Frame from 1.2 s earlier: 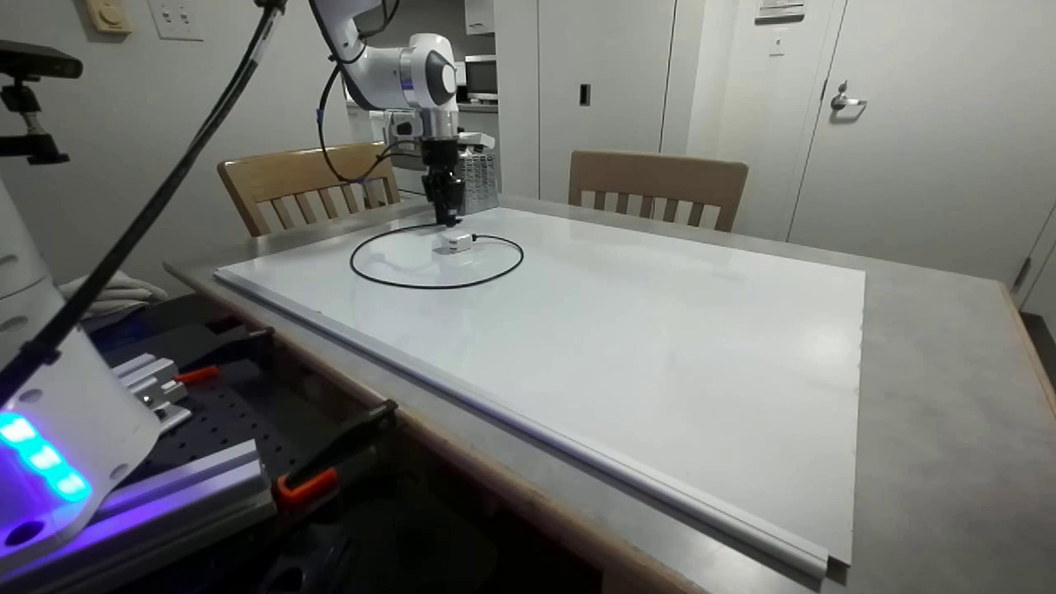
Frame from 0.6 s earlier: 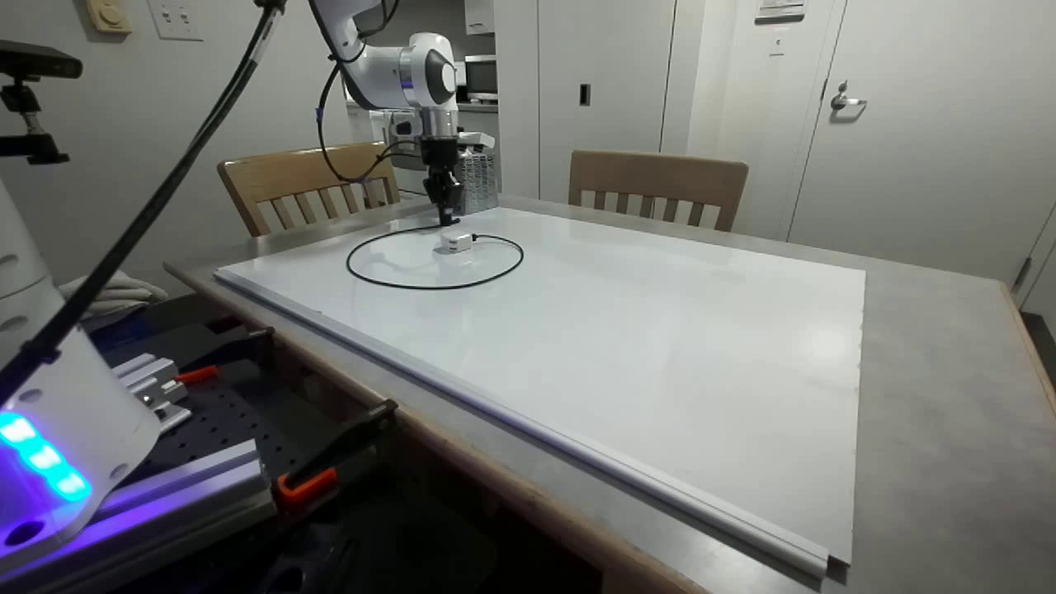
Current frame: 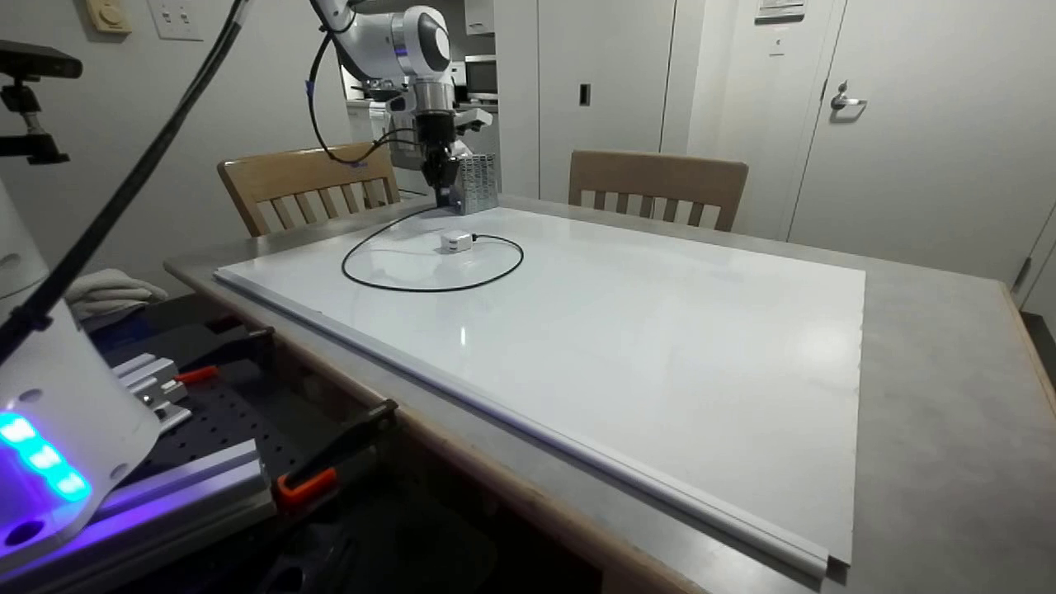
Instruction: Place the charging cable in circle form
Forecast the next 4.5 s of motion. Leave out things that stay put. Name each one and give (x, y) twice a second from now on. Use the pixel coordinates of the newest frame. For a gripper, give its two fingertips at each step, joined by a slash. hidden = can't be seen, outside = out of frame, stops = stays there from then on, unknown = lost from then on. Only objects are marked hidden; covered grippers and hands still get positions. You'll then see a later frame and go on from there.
black charging cable: (429, 252) (428, 252) (428, 251) (430, 251) (432, 253) (443, 255) (455, 258) (460, 261) stops
gripper: (445, 206)/(445, 206) (449, 194)/(449, 194) (447, 196)/(448, 195) (459, 201)/(458, 201) (455, 205)/(454, 205) (493, 209)/(492, 208) (524, 221)/(524, 221) (521, 246)/(520, 245) (496, 257)/(491, 256) (481, 230)/(450, 223)

